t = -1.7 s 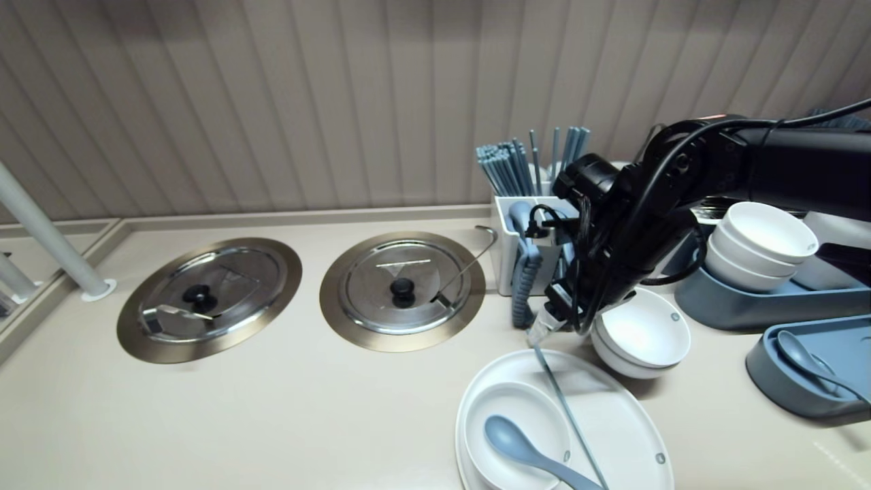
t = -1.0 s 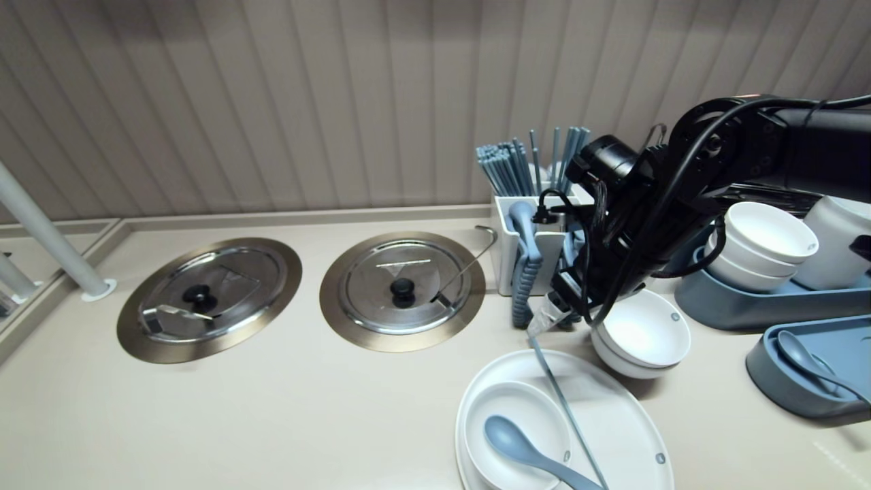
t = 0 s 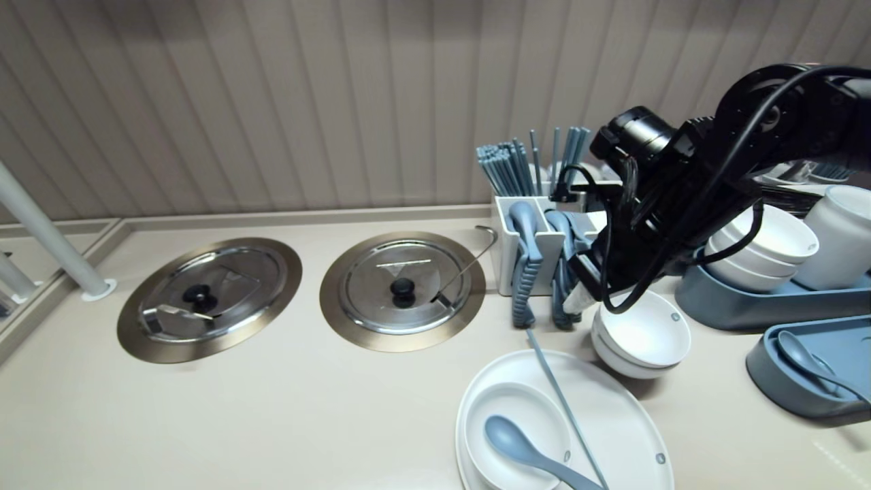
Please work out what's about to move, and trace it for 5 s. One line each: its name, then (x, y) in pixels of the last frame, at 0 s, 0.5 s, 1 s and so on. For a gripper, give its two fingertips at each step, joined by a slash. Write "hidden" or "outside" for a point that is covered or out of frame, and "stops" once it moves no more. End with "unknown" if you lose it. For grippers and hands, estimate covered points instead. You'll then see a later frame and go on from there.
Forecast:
robot's right gripper: (576, 314)/(577, 313) (614, 249)/(614, 249) (630, 178)/(631, 178) (634, 113)/(635, 113) (624, 89)/(624, 89) (597, 119)/(598, 119) (567, 142)/(586, 140) (552, 144)/(595, 139) (533, 152)/(583, 146) (515, 167)/(566, 160) (510, 159)/(564, 153)

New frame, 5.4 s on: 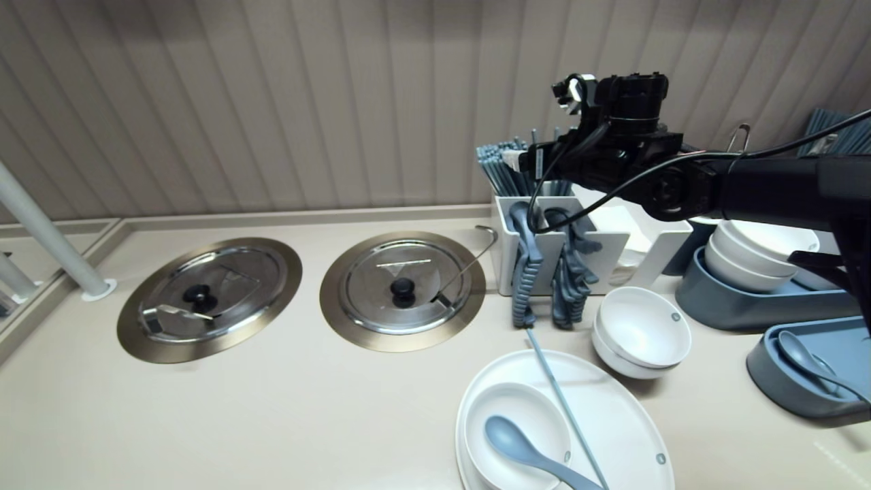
blue chopstick: (540, 199) (540, 199) (540, 199) (539, 199) (538, 199) (538, 196) (541, 188) (544, 180) (554, 159) (567, 132) (598, 95)
robot's right gripper: (514, 161)/(568, 154) (522, 166)/(579, 151) (527, 162)/(585, 148) (529, 164)/(586, 151) (529, 167)/(575, 156) (547, 162)/(548, 162) (549, 157)/(550, 157) (566, 124)/(567, 124) (597, 83)/(598, 83) (620, 55)/(621, 55) (651, 27)/(653, 27)

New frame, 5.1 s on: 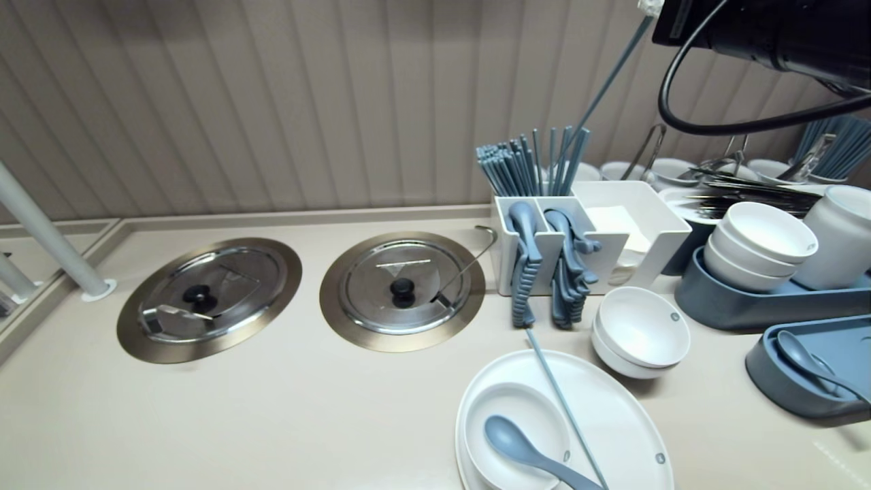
blue chopstick: (603, 90) (646, 92) (695, 101) (734, 133) (755, 214) (715, 272) (678, 330) (657, 383) (639, 414) (626, 420) (620, 421)
robot's right gripper: (657, 22)/(659, 22) (706, 19)/(707, 20) (774, 12)/(775, 12) (792, 50)/(793, 50) (777, 128)/(778, 128) (718, 198)/(718, 197) (650, 254)/(651, 253) (602, 317)/(603, 316) (579, 340)/(579, 339) (560, 353)/(561, 352) (548, 352)/(548, 352)

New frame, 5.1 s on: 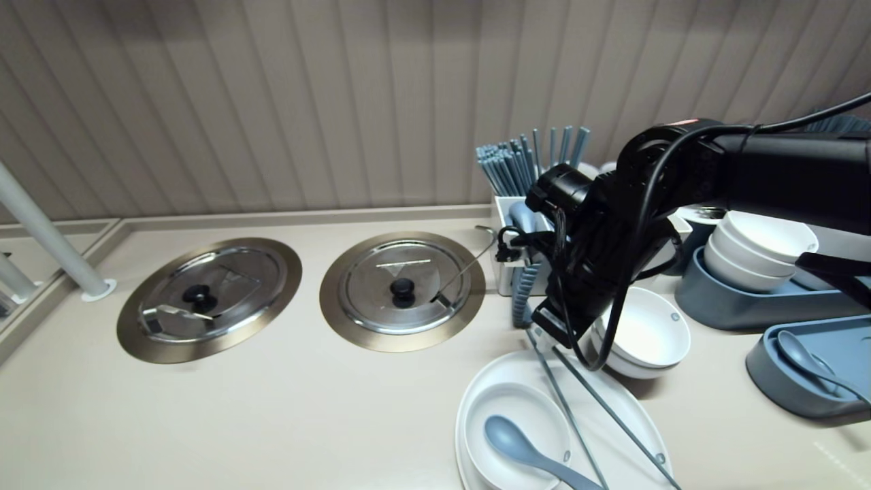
blue chopstick: (619, 421) (617, 423) (616, 425) (626, 444) (634, 471) (633, 489) stops
robot's right gripper: (547, 353)/(548, 353) (541, 358)/(542, 357) (538, 361)/(539, 360) (535, 364)/(542, 356) (524, 370)/(552, 339) (524, 357)/(562, 319) (530, 346)/(572, 306) (534, 342)/(568, 309) (555, 323)/(556, 322) (560, 319)/(560, 318) (566, 310)/(567, 309)

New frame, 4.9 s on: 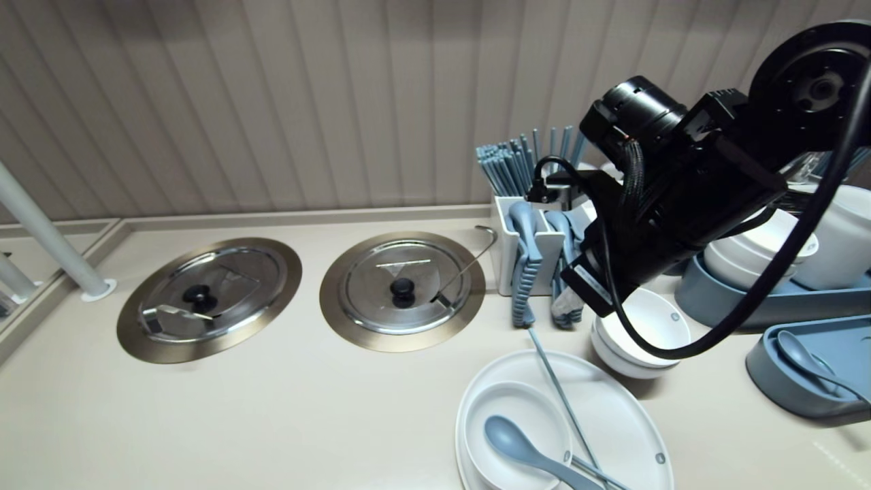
blue chopstick: (633, 489) (631, 487) (607, 436) stops
blue soup spoon: (539, 457) (538, 453) (527, 404) stops
robot's right gripper: (564, 313)/(564, 313) (570, 306)/(571, 305) (571, 304)/(572, 304) (572, 311)/(573, 310) (560, 361)/(560, 360) (558, 393)/(558, 392) (551, 397)/(551, 396) (559, 397)/(560, 396) (551, 426)/(569, 384) (557, 453)/(580, 382) (546, 472)/(570, 392)

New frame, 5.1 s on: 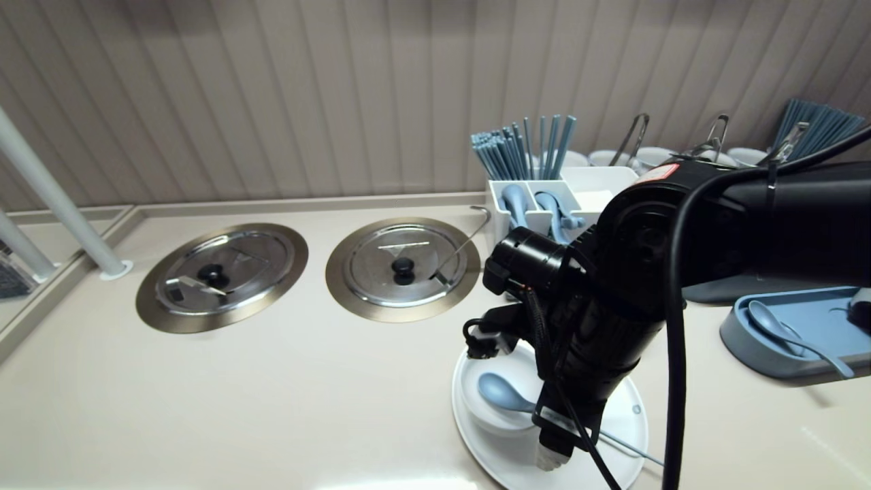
blue chopstick: (607, 436) (607, 436) (607, 436) (607, 436) (607, 436) (607, 436) (607, 436) (603, 436) (599, 436) (589, 436) (508, 436)
blue soup spoon: (527, 404) (525, 405) (521, 406) (520, 399) (531, 373) (572, 309) (614, 245) (628, 239) (642, 233) (655, 227) (660, 229)
robot's right gripper: (544, 472)/(568, 393) (544, 471)/(566, 398) (556, 436)/(558, 429) (559, 432)/(561, 425) (573, 410)/(576, 403) (607, 339)/(611, 333) (652, 282)/(656, 278) (678, 274)/(682, 271) (695, 269)/(700, 266) stops

